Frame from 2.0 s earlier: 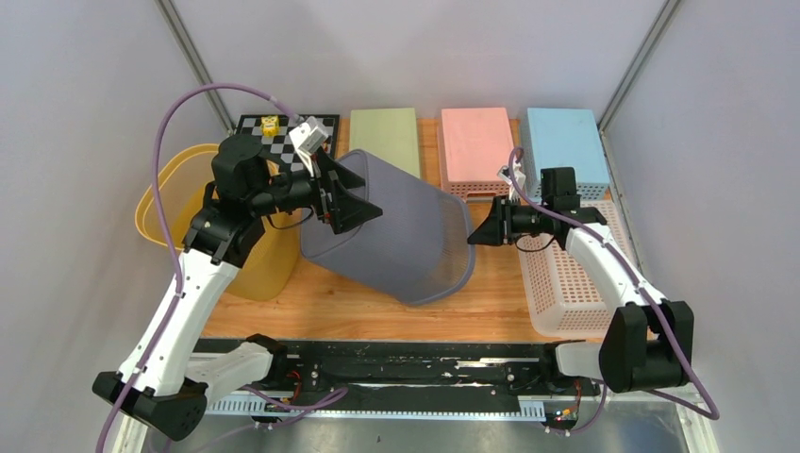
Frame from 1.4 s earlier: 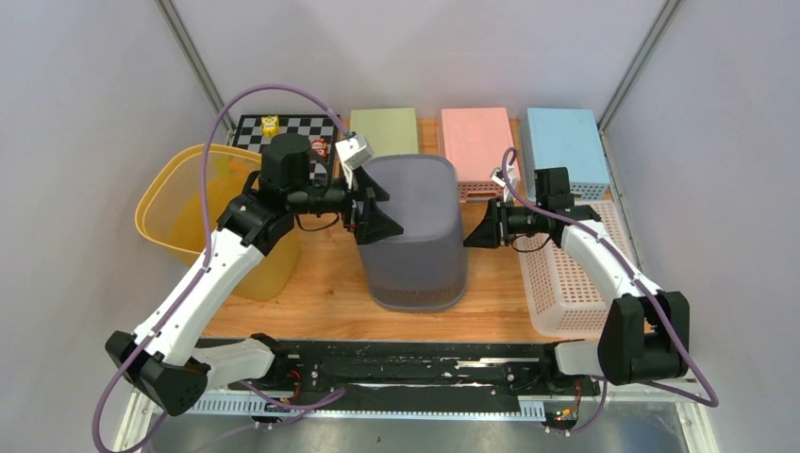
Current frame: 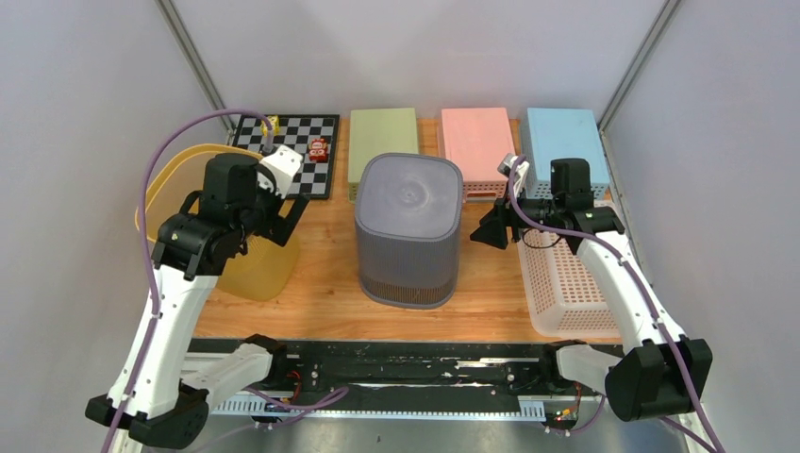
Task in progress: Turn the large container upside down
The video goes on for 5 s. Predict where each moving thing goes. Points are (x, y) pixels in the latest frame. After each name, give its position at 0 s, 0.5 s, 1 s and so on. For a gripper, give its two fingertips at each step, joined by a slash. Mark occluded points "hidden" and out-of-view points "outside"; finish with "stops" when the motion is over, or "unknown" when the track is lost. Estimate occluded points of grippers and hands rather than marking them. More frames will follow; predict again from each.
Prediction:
grey plastic bin: (408, 229) (408, 229) (408, 229) (406, 229) (371, 229) (308, 234) (294, 237) stops
yellow plastic bin: (221, 220) (221, 217) (220, 214) (216, 123) (238, 70) (264, 62) (330, 70) (428, 175) (443, 199) (448, 214) (445, 216)
robot's left gripper: (246, 196)/(287, 218) (252, 211)/(277, 222) (268, 214)/(268, 214) (261, 145)/(262, 145) (266, 91)/(266, 92) (275, 72)/(275, 73) (338, 87)/(338, 87) (430, 198)/(430, 199) (448, 249)/(448, 250) (455, 217)/(460, 262) (348, 111)/(388, 151)
robot's right gripper: (470, 236)/(479, 223) (470, 237)/(479, 222) (472, 236)/(483, 219) (467, 241)/(477, 225) (427, 246)/(432, 226) (365, 252)/(368, 230) (444, 248)/(445, 217) (528, 271)/(543, 223) (529, 259)/(548, 211) (521, 254)/(538, 206) (499, 242)/(513, 196)

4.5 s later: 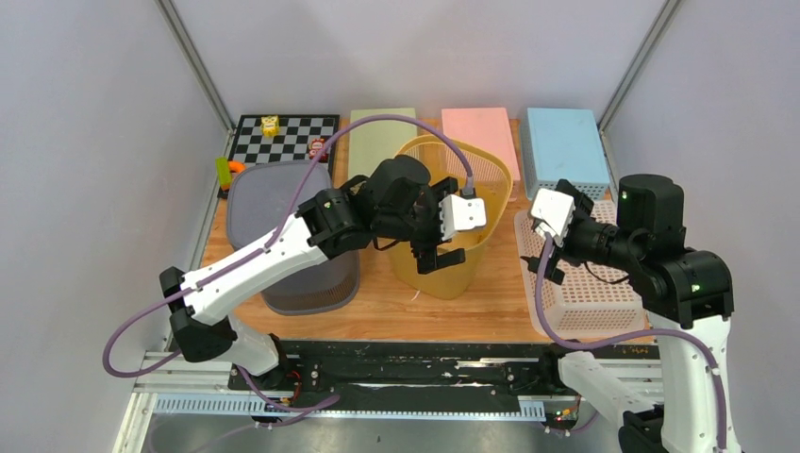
grey plastic bin: (294, 237) (294, 237) (294, 237) (281, 236) (259, 235) (239, 234) (234, 232) stops
yellow plastic bin: (448, 214) (445, 216) (444, 216) (444, 216) (444, 216) (444, 216) (444, 216) (444, 216) (440, 217) (434, 217) (427, 218)
robot's left gripper: (455, 216)/(460, 262) (346, 110)/(386, 150) (302, 157)/(340, 184) (292, 182)/(329, 207) (256, 184)/(294, 207) (238, 180)/(275, 204) (234, 179)/(272, 203) (254, 167)/(291, 195) (298, 192)/(326, 225) (308, 193)/(333, 229) (311, 191)/(336, 232)
robot's right gripper: (521, 254)/(538, 206) (498, 242)/(513, 196) (483, 233)/(494, 188) (475, 236)/(484, 190) (474, 240)/(483, 193) (474, 239)/(483, 193) (476, 244)/(484, 196) (484, 279)/(475, 232) (473, 265)/(464, 241) (464, 268)/(464, 267) (444, 236)/(444, 235)

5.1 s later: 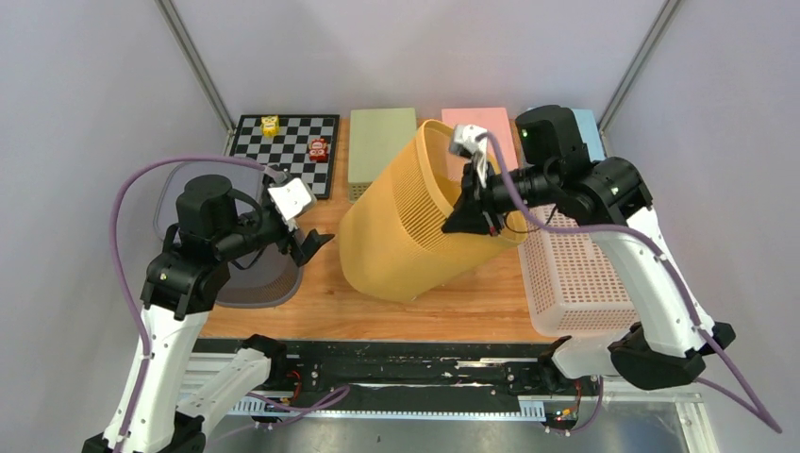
yellow plastic bin: (426, 218) (404, 257) (418, 247) (416, 242) (411, 239) (411, 238) (411, 238) (412, 238) (412, 238) (408, 233) (404, 228)
robot's left gripper: (311, 192)/(335, 233) (310, 187)/(335, 230) (307, 188)/(335, 223) (310, 204)/(340, 232) (323, 208)/(352, 231) (331, 211)/(359, 224) (344, 208)/(366, 218) (346, 210)/(368, 219) (346, 210)/(368, 217) (341, 204)/(362, 212) (334, 200)/(356, 210)
robot's right gripper: (442, 227)/(442, 227) (440, 211)/(440, 211) (462, 202)/(465, 203) (465, 203)/(472, 205) (467, 208)/(477, 207) (478, 208)/(491, 203) (479, 220)/(494, 214) (471, 219)/(485, 214) (464, 222)/(477, 216) (461, 225)/(475, 219) (457, 226)/(469, 222)

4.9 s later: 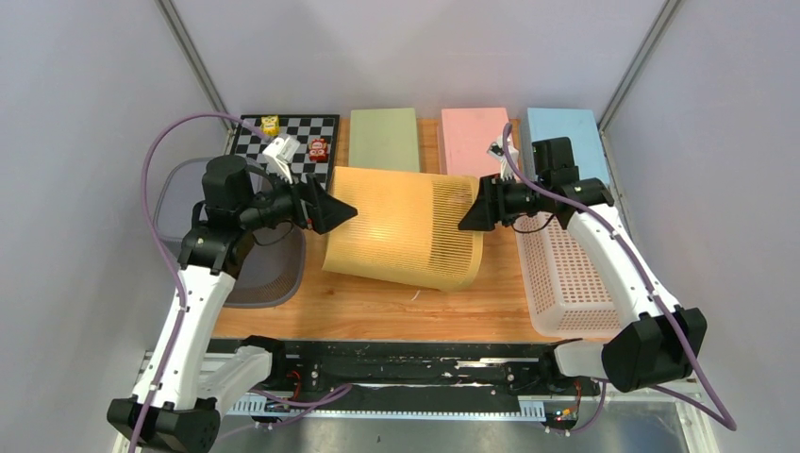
yellow plastic bin: (405, 228) (399, 228) (393, 229) (382, 231) (372, 233) (375, 234) (379, 235) (383, 236) (385, 235) (386, 233) (396, 231)
robot's left gripper: (335, 199)/(357, 209) (330, 197)/(352, 208) (331, 196)/(353, 207) (335, 190)/(354, 201) (312, 192)/(341, 208) (285, 212)/(321, 231) (279, 222)/(316, 240) (297, 236)/(329, 252) (309, 235)/(339, 250) (314, 234)/(343, 247) (325, 233)/(352, 244)
robot's right gripper: (458, 226)/(471, 221) (452, 227)/(462, 225) (446, 231)/(454, 233) (443, 231)/(449, 235) (440, 205)/(451, 201) (422, 209)/(438, 201) (426, 213)/(431, 212) (443, 221)/(445, 221) (443, 220)/(447, 219) (436, 211)/(445, 209) (432, 214)/(445, 211)

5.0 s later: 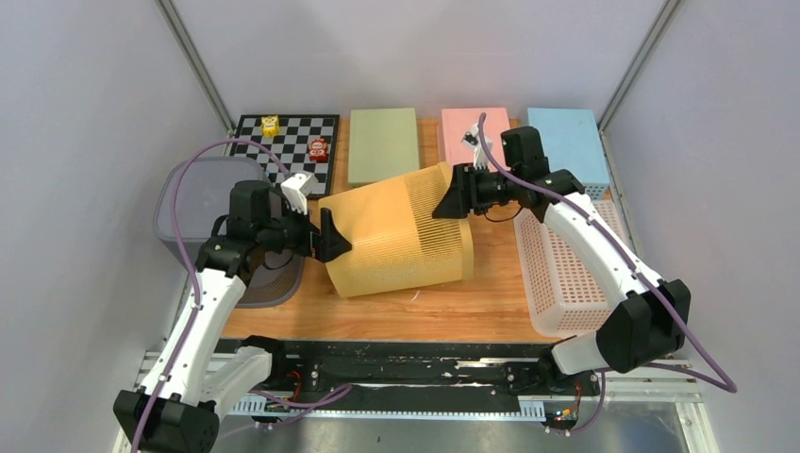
yellow plastic bin: (396, 231) (396, 209) (388, 223) (368, 224) (374, 227) (380, 224) (386, 222) (392, 220) (403, 215) (415, 207) (407, 209)
robot's left gripper: (325, 234)/(352, 244) (326, 215)/(352, 223) (321, 210)/(347, 220) (316, 199)/(342, 216) (327, 194)/(350, 210) (339, 194)/(360, 214) (357, 189)/(375, 213) (377, 185)/(394, 216) (393, 179)/(410, 212) (403, 174)/(419, 207) (410, 176)/(423, 210)
robot's right gripper: (432, 214)/(445, 211) (428, 219)/(440, 217) (427, 237)/(434, 239) (421, 267)/(423, 268) (433, 293)/(432, 283) (441, 293)/(443, 277) (451, 297)/(455, 276) (461, 292)/(465, 270) (469, 290)/(475, 269) (477, 282)/(483, 263) (468, 280)/(467, 268)

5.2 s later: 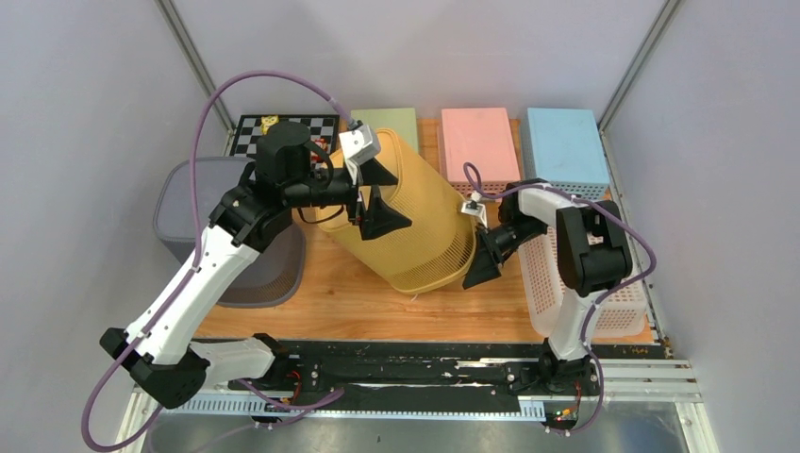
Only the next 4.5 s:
yellow plastic bin: (399, 213) (398, 213) (396, 213) (395, 213) (396, 207) (400, 205) (407, 203) (415, 201) (426, 202) (430, 205)
robot's left gripper: (401, 183)/(413, 221) (400, 191)/(410, 233) (399, 191)/(410, 232) (393, 173)/(412, 211) (375, 154)/(406, 182) (375, 155)/(406, 181) (385, 155)/(414, 181) (383, 156)/(413, 182) (391, 159)/(419, 186) (397, 161)/(424, 191)
robot's right gripper: (462, 284)/(455, 276) (460, 285)/(456, 276) (462, 283)/(469, 263) (457, 283)/(466, 263) (456, 281)/(466, 260) (462, 280)/(472, 257) (472, 282)/(479, 260) (484, 277)/(495, 263) (490, 254)/(506, 238) (495, 266)/(509, 248)

